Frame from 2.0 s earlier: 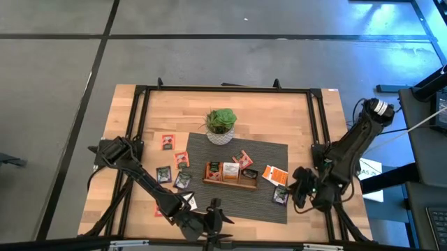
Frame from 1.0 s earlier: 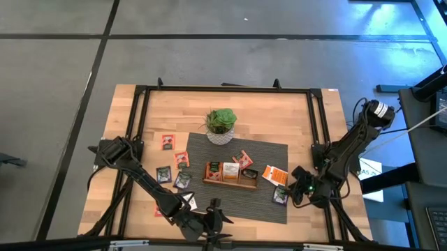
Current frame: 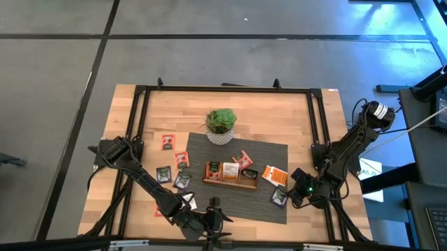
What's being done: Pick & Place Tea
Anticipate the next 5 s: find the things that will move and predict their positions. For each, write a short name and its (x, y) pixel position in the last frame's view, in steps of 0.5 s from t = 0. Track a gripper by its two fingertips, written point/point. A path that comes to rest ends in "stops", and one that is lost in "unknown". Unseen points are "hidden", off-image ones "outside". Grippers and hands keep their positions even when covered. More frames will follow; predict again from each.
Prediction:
dark purple tea packet: (280, 197) (280, 197) (279, 200) (277, 202) (276, 202) (275, 202) (275, 203) (275, 205) (276, 204) (275, 205) (259, 185)
robot's left gripper: (234, 222)/(232, 233) (250, 229)/(248, 240) (268, 224)/(267, 235) (270, 213)/(270, 222) (271, 210)/(271, 219) (271, 210)/(271, 219) (271, 210)/(271, 219) (270, 210)/(271, 219) (270, 209)/(271, 219) (265, 214)/(264, 225) (237, 218)/(235, 230)
robot's right gripper: (288, 195)/(289, 194) (288, 195)/(289, 194) (288, 194)/(288, 194) (286, 198)/(287, 198) (284, 197)/(284, 197) (282, 198)/(284, 193) (278, 201)/(280, 197) (281, 207)/(282, 203) (281, 205)/(281, 203) (279, 205)/(279, 205) (262, 187)/(262, 187)

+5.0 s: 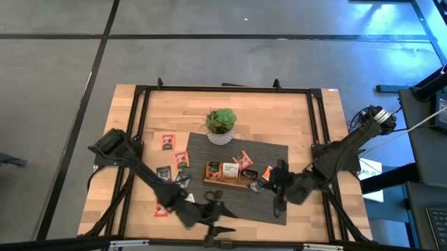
dark purple tea packet: (259, 185) (251, 176) stops
robot's left gripper: (237, 218)/(235, 230) (225, 217)/(224, 228) (224, 215)/(223, 226) (224, 215)/(223, 226) (224, 215)/(223, 226) (223, 215)/(222, 226) (227, 210)/(227, 221) stops
robot's right gripper: (262, 187)/(262, 187) (251, 175)/(251, 175) (254, 174)/(254, 174) (253, 174)/(253, 173) (255, 180)/(256, 174) (272, 186)/(273, 180) (271, 187)/(272, 176) (271, 184)/(272, 175) (273, 186)/(275, 179) (274, 188)/(275, 182) (269, 190)/(271, 183)

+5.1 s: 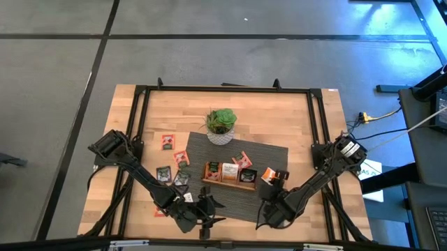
orange and white tea packet: (277, 178) (277, 178) (277, 178) (277, 178) (277, 176) (278, 174) (278, 178) (275, 187) (272, 193) stops
robot's right gripper: (267, 188)/(269, 182) (265, 189)/(267, 183) (268, 184)/(271, 178) (268, 188)/(270, 181) (269, 184)/(271, 178) (271, 181)/(271, 181) (270, 189)/(270, 189) (271, 195)/(271, 195) (279, 188)/(279, 187) (274, 201)/(276, 193) (264, 206)/(263, 192)

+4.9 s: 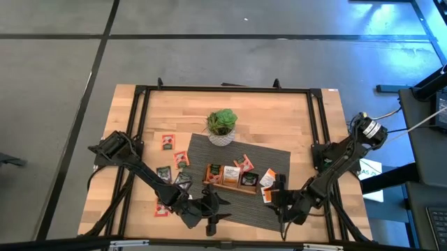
orange and white tea packet: (272, 193) (272, 193) (270, 194) (267, 196) (265, 198) (263, 200) stops
robot's left gripper: (231, 204)/(232, 214) (231, 204)/(232, 214) (230, 204)/(231, 214) (230, 204)/(231, 214) (236, 206)/(236, 216) (248, 215)/(246, 225) (252, 211)/(252, 221) (256, 210)/(256, 220) (258, 206)/(258, 215) stops
robot's right gripper: (265, 206)/(264, 191) (265, 205)/(264, 193) (266, 202)/(267, 196) (266, 202)/(267, 201) (263, 208)/(263, 208) (264, 209)/(264, 209) (265, 204)/(265, 204) (264, 207)/(264, 204) (267, 203)/(269, 194) (268, 206)/(269, 197) (274, 219)/(271, 210)

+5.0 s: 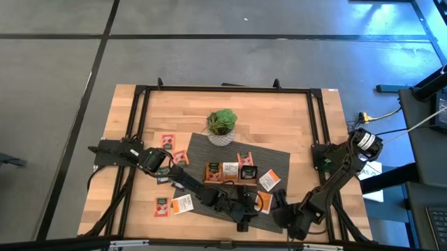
robot's right gripper: (274, 219)/(271, 210) (273, 205)/(270, 201) (275, 200)/(272, 197) (274, 203)/(271, 199) (275, 202)/(272, 198) (274, 196)/(272, 192) (271, 195)/(268, 190) (270, 197)/(267, 191) (269, 208)/(265, 202) (267, 208)/(263, 202) (265, 208)/(264, 206)

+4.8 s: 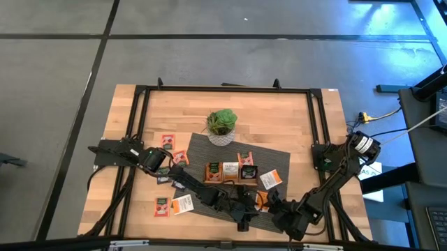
orange and white tea packet: (263, 202) (264, 200) (261, 199) (246, 194) (230, 183) (230, 174) stops
robot's left gripper: (257, 205)/(257, 214) (258, 206)/(258, 215) (251, 200)/(251, 211) (221, 210)/(219, 221) (211, 220)/(207, 231) (211, 220)/(207, 231) (211, 220)/(207, 231) (211, 220)/(207, 231) (211, 220)/(207, 231) (211, 220)/(207, 231) (200, 221)/(200, 230)
robot's right gripper: (266, 209)/(263, 205) (266, 209)/(265, 209) (264, 206)/(264, 206) (243, 200)/(243, 199) (230, 179)/(230, 179) (230, 175)/(230, 175) (233, 173)/(233, 173) (233, 171)/(233, 171) (235, 171)/(235, 170) (236, 171)/(239, 164) (235, 198)/(234, 189)

